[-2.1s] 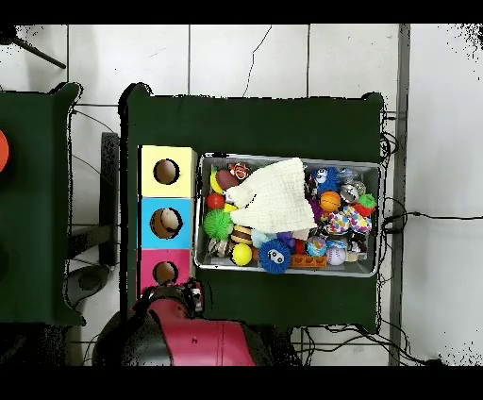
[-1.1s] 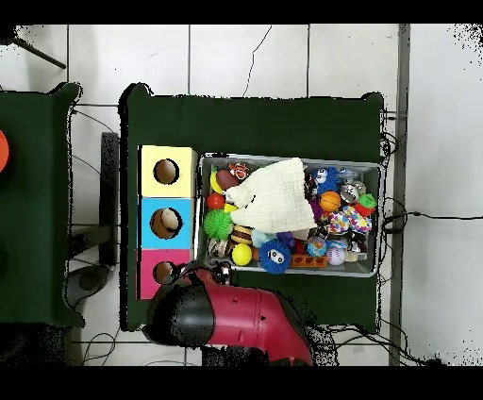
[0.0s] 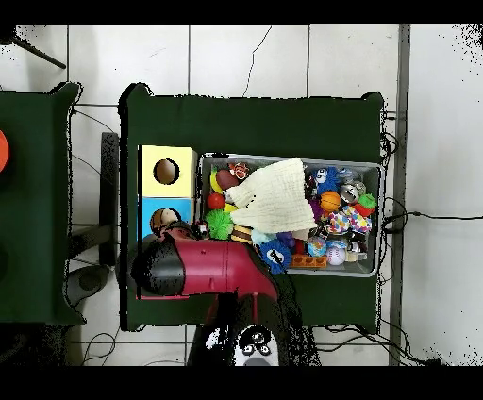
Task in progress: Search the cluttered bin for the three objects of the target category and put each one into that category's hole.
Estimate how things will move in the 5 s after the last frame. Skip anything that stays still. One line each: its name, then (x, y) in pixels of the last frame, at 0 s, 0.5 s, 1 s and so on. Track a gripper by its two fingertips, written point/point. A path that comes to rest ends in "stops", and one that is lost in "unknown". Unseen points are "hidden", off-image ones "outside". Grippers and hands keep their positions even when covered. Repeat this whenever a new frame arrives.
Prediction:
gripper: (186, 225)/(203, 223) (174, 194)/(191, 191) (168, 168)/(186, 165) (168, 138)/(187, 135) (179, 118)/(198, 115) (178, 106)/(198, 103) (159, 109)/(179, 105) (160, 132)/(180, 127) (192, 146)/(211, 143) (208, 154)/(226, 153) (220, 162)/(238, 161)

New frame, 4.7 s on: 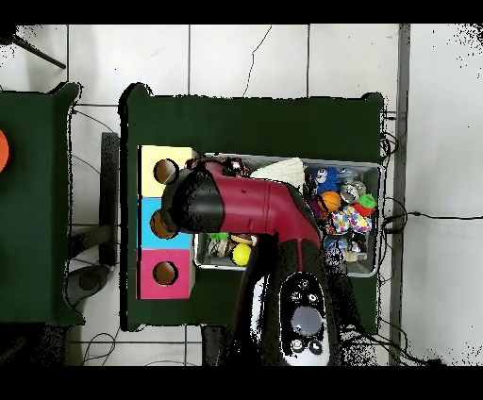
gripper: (215, 158)/(232, 157) (224, 166)/(241, 165) (224, 162)/(241, 161) (220, 145)/(237, 144) (226, 134)/(243, 133) (241, 136)/(258, 136) (244, 141)/(261, 141) (234, 136)/(250, 135) (226, 128)/(242, 128) (224, 133)/(240, 132) (225, 138)/(241, 136)

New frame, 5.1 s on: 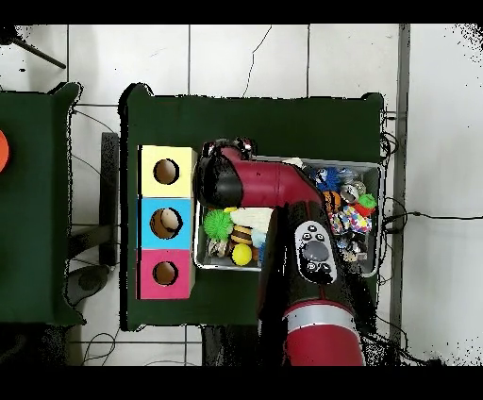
gripper: (227, 139)/(243, 137) (234, 140)/(250, 139) (235, 144)/(251, 142) (240, 149)/(255, 147) (244, 152)/(259, 151) (242, 157)/(257, 156) (240, 159)/(255, 157) (236, 161)/(251, 159) (234, 167)/(248, 166) (233, 169)/(247, 167) (241, 169)/(241, 169)

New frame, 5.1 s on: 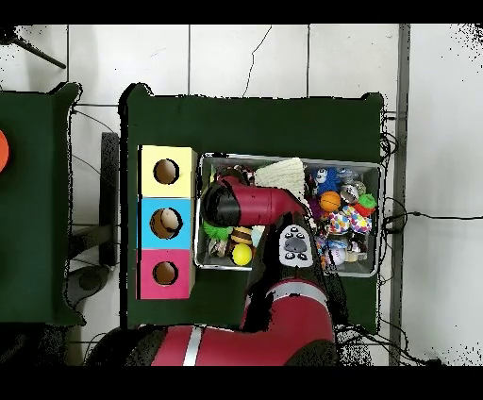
orange striped tiger toy: (237, 172) (236, 174) (233, 172) (226, 166) (214, 161) (207, 167) (194, 177) (177, 185) (178, 193) (179, 195) (181, 203)
gripper: (241, 169)/(242, 169) (243, 171)/(243, 171) (241, 171)/(242, 171) (234, 159)/(235, 159) (219, 155)/(220, 155) (212, 166)/(213, 165) (195, 174)/(197, 174) (180, 183)/(181, 183) (182, 191)/(183, 191) (182, 192)/(183, 192) (187, 201)/(188, 201)

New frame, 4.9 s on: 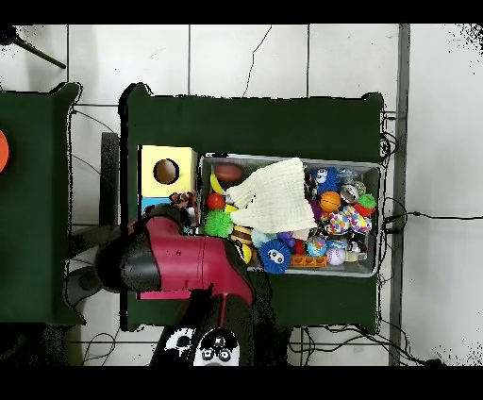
orange striped tiger toy: (182, 200) (176, 214) (177, 232) (173, 247) (169, 261) (167, 271) stops
gripper: (187, 196)/(188, 196) (186, 213)/(187, 213) (183, 228)/(184, 228) (177, 241)/(178, 241) (168, 265)/(169, 264) (172, 271)/(173, 271) (171, 273)/(172, 273) (171, 275)/(172, 275) (170, 274)/(171, 274) (168, 274)/(171, 275) (163, 272)/(178, 273)

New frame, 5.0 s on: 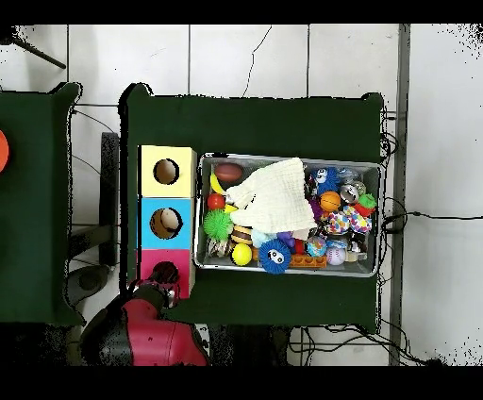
gripper: (163, 272)/(178, 273) (162, 272)/(177, 273) (152, 291)/(167, 292) (153, 283)/(169, 285) (184, 248)/(200, 251) (190, 236)/(206, 239) (199, 226)/(215, 229) (212, 215)/(229, 218) (218, 212)/(234, 214) (231, 210)/(248, 211) (243, 205)/(259, 207)

